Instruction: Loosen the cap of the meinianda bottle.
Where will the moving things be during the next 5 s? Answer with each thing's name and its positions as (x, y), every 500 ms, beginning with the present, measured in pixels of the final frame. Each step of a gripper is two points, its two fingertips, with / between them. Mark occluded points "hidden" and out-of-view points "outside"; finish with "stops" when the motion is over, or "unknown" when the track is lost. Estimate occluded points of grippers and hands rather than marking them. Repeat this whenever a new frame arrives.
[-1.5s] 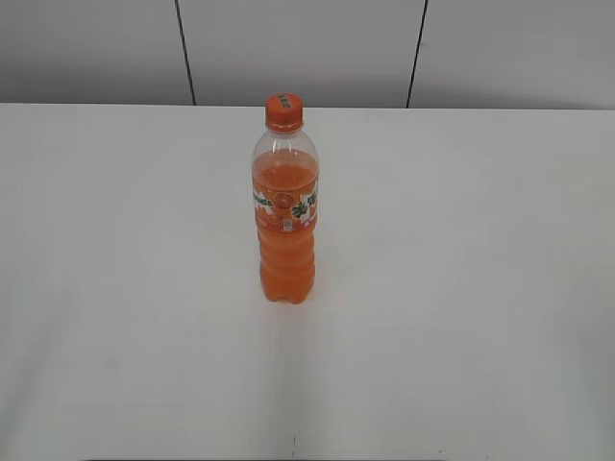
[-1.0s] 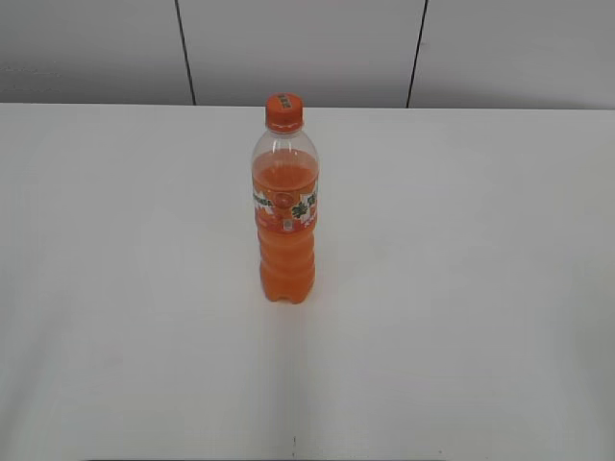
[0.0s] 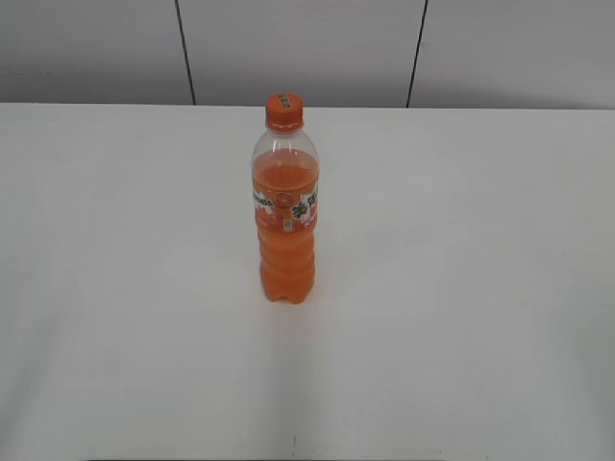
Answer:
robot's left gripper: outside outside outside outside outside outside (87, 159)/(118, 177) (161, 210)/(177, 236) (198, 205)/(210, 244) (247, 209)/(256, 248) (280, 217)/(288, 258)

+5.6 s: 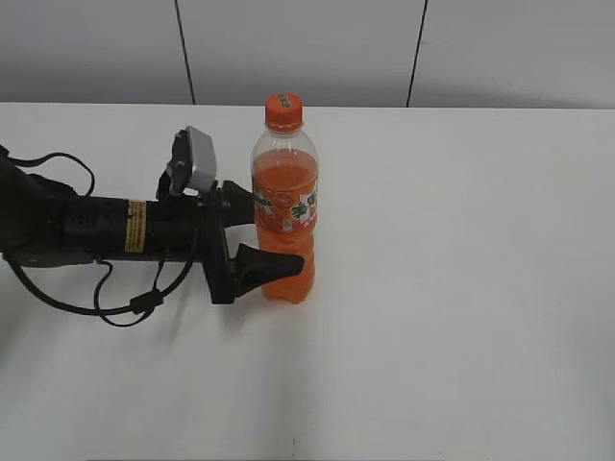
robot's left gripper: (290, 221)/(300, 259) (292, 227)/(300, 259) (293, 232)/(300, 261) stops
robot's right gripper: outside outside outside outside outside outside (430, 19)/(482, 14) (291, 72)/(343, 62) (259, 112)/(312, 105) (263, 126)/(310, 118) (268, 114)/(299, 109)

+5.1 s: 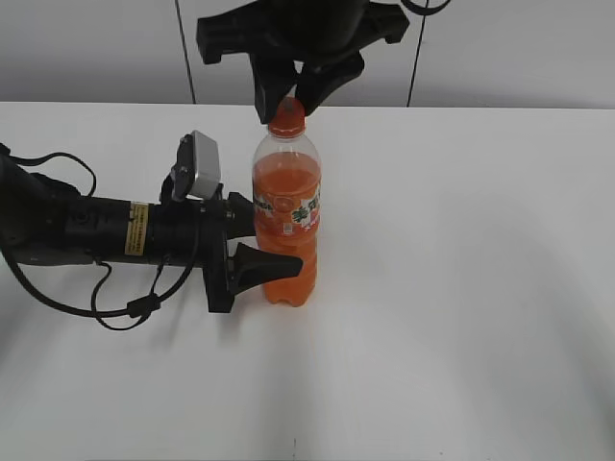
robot's right gripper: (269, 115)/(299, 109) (274, 122)/(285, 99) (280, 124)/(279, 98) (264, 104)/(277, 55) (243, 65)/(307, 61) (255, 81)/(309, 77) (265, 108)/(315, 103) (260, 127)/(301, 123) (269, 131)/(296, 119) (279, 141)/(278, 115) (293, 139)/(287, 112)

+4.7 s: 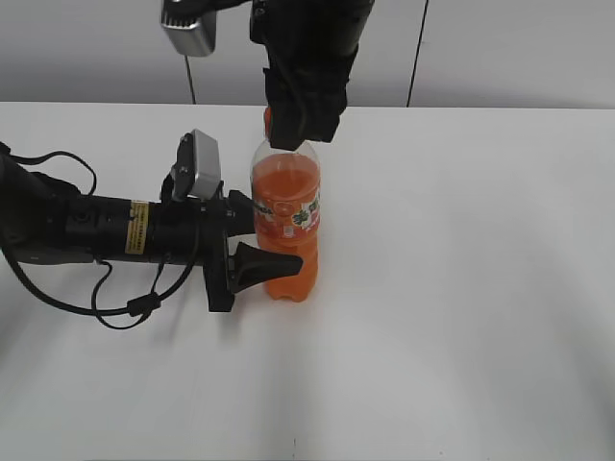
robot's right gripper: (289, 140)/(285, 113) (297, 139)/(285, 111) (297, 138)/(282, 105) (276, 120)/(260, 70) (259, 62)/(309, 48) (262, 89)/(313, 83) (261, 108)/(310, 102) (269, 116)/(299, 112) (274, 123)/(293, 105) (290, 128)/(285, 101) (293, 129)/(284, 101)

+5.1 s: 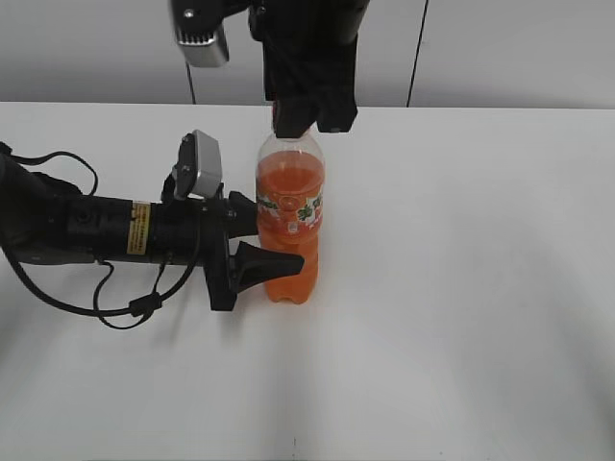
robot's right gripper: (294, 129)/(284, 100) (294, 130)/(280, 88) (275, 61)/(318, 39) (266, 80)/(318, 77) (261, 113)/(310, 108) (271, 118)/(301, 111) (281, 129)/(288, 104) (291, 131)/(282, 104) (295, 140)/(279, 100) (296, 101)/(285, 51) (264, 48)/(320, 38)

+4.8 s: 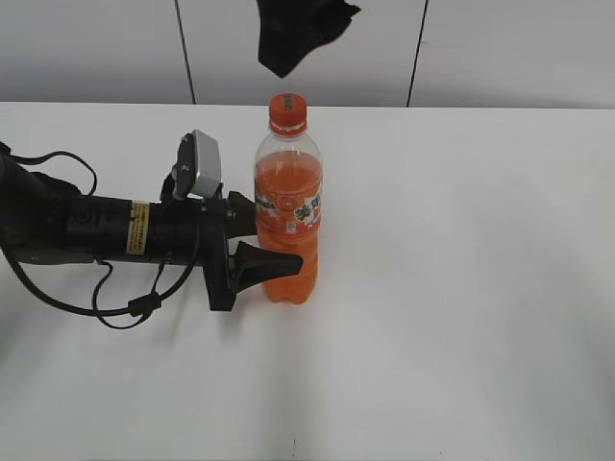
robot's right gripper: (278, 63)/(306, 24) (262, 65)/(319, 61) (261, 106)/(314, 100) (271, 115)/(302, 111) (277, 125)/(292, 104) (294, 130)/(281, 104) (296, 129)/(281, 103) (295, 130)/(278, 98) (287, 134)/(269, 84) (259, 51)/(312, 29) (262, 72)/(324, 69)

